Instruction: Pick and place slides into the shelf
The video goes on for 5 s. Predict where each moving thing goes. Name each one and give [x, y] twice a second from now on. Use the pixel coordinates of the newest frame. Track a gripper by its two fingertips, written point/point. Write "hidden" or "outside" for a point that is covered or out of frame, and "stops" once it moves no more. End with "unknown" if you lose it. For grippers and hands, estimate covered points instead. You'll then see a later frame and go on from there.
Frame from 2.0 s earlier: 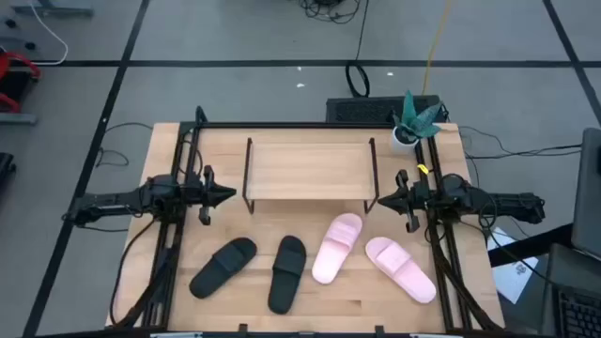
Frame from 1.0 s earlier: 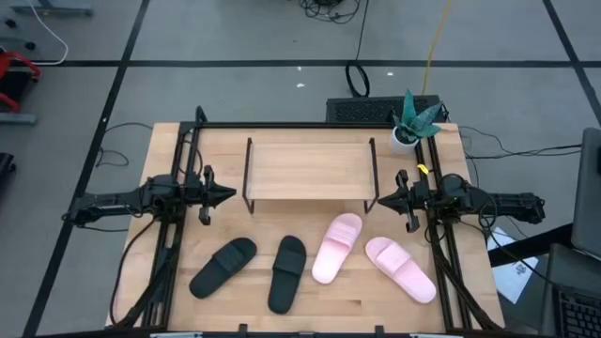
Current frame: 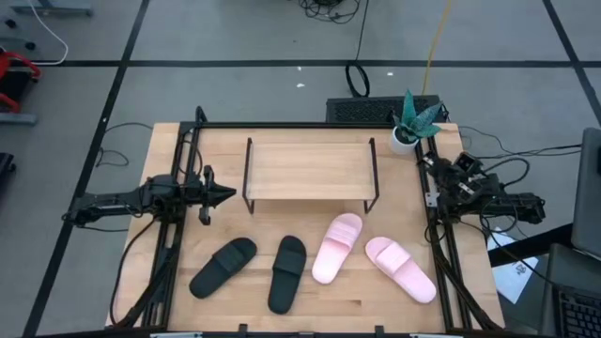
robot's left gripper: [236, 192]/[236, 193] [175, 162]/[174, 164] [155, 156]/[153, 158] [178, 203]/[176, 204] [192, 277]/[191, 277] [182, 290]/[182, 291] [193, 278]/[193, 278] [203, 270]/[201, 278] [209, 262]/[206, 272] [221, 259]/[218, 269] [225, 259]/[222, 269]
robot's right gripper: [431, 161]/[431, 161] [444, 145]/[444, 145] [472, 145]/[472, 145] [465, 141]/[465, 141] [451, 146]/[451, 146] [437, 148]/[437, 148] [432, 148]/[432, 148] [432, 148]/[432, 148] [432, 148]/[432, 148] [427, 149]/[427, 149] [425, 150]/[425, 150]

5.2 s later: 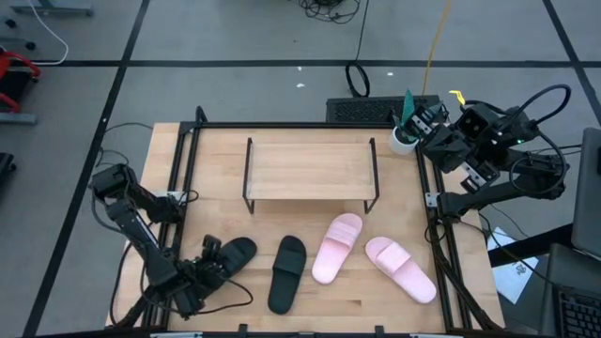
black slide sandal: [224, 267] [224, 271] [225, 274] [256, 236] [294, 179] [286, 161] [282, 159] [265, 164] [259, 167] [263, 169] [267, 170]
robot's left gripper: [227, 256]/[224, 265] [230, 258]/[229, 258] [224, 261]/[224, 261] [259, 206]/[259, 206] [292, 161]/[292, 161] [284, 145]/[284, 145] [280, 143]/[280, 143] [263, 149]/[263, 149] [254, 154]/[254, 154] [261, 152]/[261, 152] [266, 156]/[266, 156]
robot's right gripper: [424, 150]/[424, 150] [413, 153]/[413, 153] [411, 153]/[411, 153] [411, 153]/[411, 153] [411, 153]/[411, 153] [410, 154]/[410, 154] [404, 157]/[404, 157] [401, 159]/[401, 159] [404, 156]/[404, 156] [401, 150]/[401, 150] [401, 150]/[401, 150]

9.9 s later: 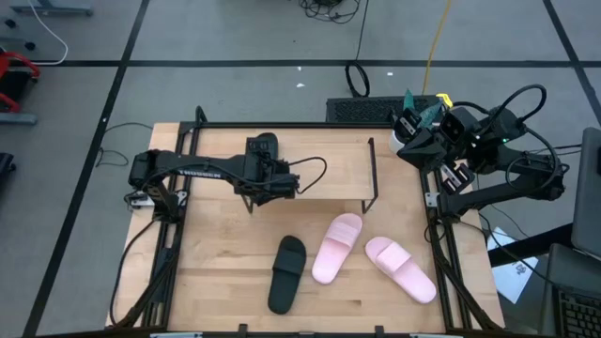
black slide sandal: [287, 274] [287, 274] [287, 274] [287, 274] [287, 274] [287, 274] [287, 274] [288, 275] [288, 265] [286, 211] [284, 156]
robot's left gripper: [264, 156]/[264, 163] [264, 158]/[263, 168] [266, 166]/[267, 179] [268, 218]/[265, 232] [292, 280]/[288, 294] [293, 269]/[290, 282] [287, 262]/[285, 274] [284, 258]/[283, 261] [293, 254]/[293, 254] [305, 183]/[305, 183] [262, 117]/[262, 117]
robot's right gripper: [399, 153]/[399, 153] [399, 152]/[399, 152] [399, 152]/[399, 152] [399, 153]/[399, 153] [398, 154]/[398, 154] [402, 164]/[402, 164] [401, 165]/[401, 165] [400, 165]/[400, 165] [399, 166]/[399, 166] [399, 165]/[399, 165] [412, 138]/[412, 138]

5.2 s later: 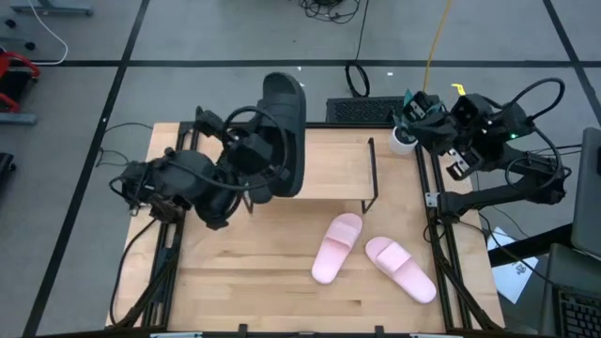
black slide sandal: [284, 134] [288, 118] [290, 120] [292, 124] [289, 137] [289, 151] [293, 159] [293, 163] [293, 165] stops
robot's left gripper: [263, 111]/[263, 111] [275, 100]/[275, 100] [283, 106]/[283, 106] [287, 110]/[287, 110] [284, 123]/[284, 123] [282, 131]/[282, 131] [286, 142]/[286, 142] [288, 145]/[288, 145] [289, 147]/[289, 147] stops
robot's right gripper: [411, 127]/[411, 127] [407, 128]/[407, 128] [402, 130]/[402, 130] [402, 130]/[402, 130] [402, 129]/[402, 129] [399, 123]/[399, 123] stops

